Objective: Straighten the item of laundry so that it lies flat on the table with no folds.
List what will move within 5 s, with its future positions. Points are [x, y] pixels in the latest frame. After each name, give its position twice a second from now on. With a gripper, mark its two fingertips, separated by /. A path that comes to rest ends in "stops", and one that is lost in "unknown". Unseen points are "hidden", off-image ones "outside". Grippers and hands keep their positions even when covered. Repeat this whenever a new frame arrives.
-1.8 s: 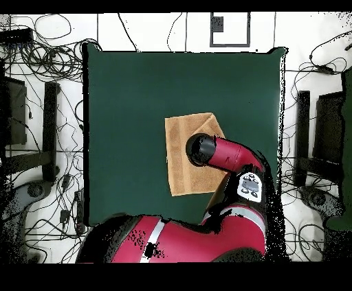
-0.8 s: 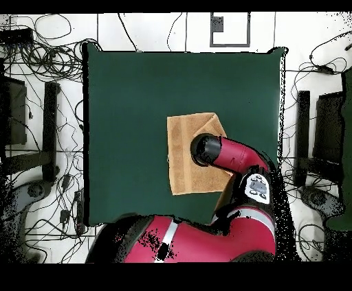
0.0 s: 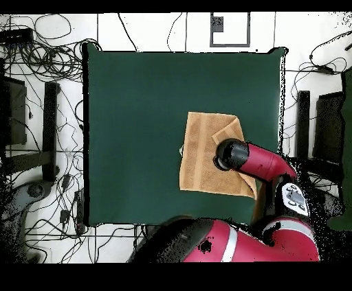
gripper: [234, 154]/[234, 154] [238, 154]/[238, 154] [241, 149]/[241, 149] [242, 147]/[242, 147] [237, 142]/[237, 142] [234, 139]/[234, 139] [234, 135]/[234, 135] [232, 135]/[232, 135] [225, 135]/[225, 135] [223, 135]/[223, 135] [223, 134]/[223, 134]

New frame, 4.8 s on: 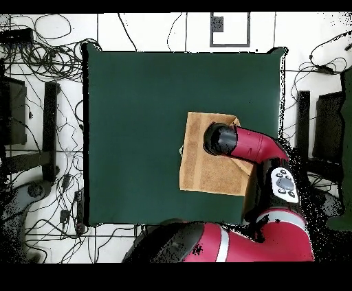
gripper: [223, 134]/[223, 134] [223, 133]/[224, 134] [220, 130]/[228, 136] [220, 128]/[229, 134] [223, 125]/[232, 131] [229, 123]/[238, 129] [228, 133]/[236, 139] [222, 139]/[230, 144] stops

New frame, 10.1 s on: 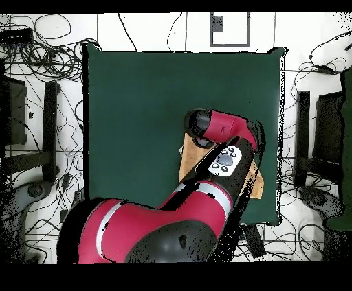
gripper: [220, 137]/[229, 142] [222, 137]/[230, 143] [223, 137]/[231, 143] [223, 138]/[231, 144] [223, 139]/[231, 145] [224, 137]/[232, 143] [223, 137]/[231, 143] [223, 138]/[231, 144] [223, 138]/[231, 144] [223, 138]/[231, 144] [227, 142]/[227, 142]

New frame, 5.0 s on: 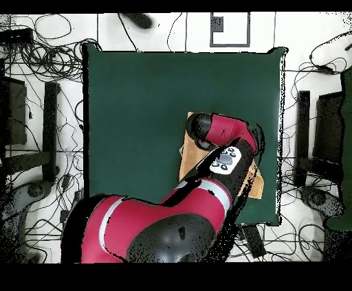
gripper: [227, 142]/[227, 142] [228, 141]/[228, 141] [233, 139]/[233, 139] stops

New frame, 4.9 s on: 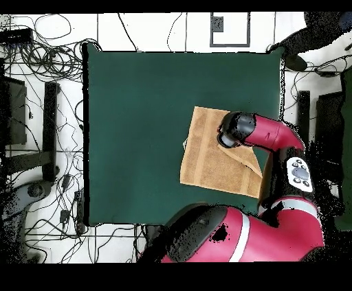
orange towel: [220, 153] [219, 153] [219, 153] [219, 153] [219, 153] [218, 152] [217, 150] [213, 145] [210, 142] [207, 140] [205, 140]
gripper: [232, 137]/[232, 137] [231, 136]/[231, 136] [230, 136]/[230, 136] [230, 136]/[230, 136] [230, 136]/[230, 136] [229, 135]/[229, 135] [226, 132]/[226, 132] [220, 127]/[220, 127] [215, 123]/[215, 123] [209, 122]/[209, 122] [203, 122]/[203, 122]

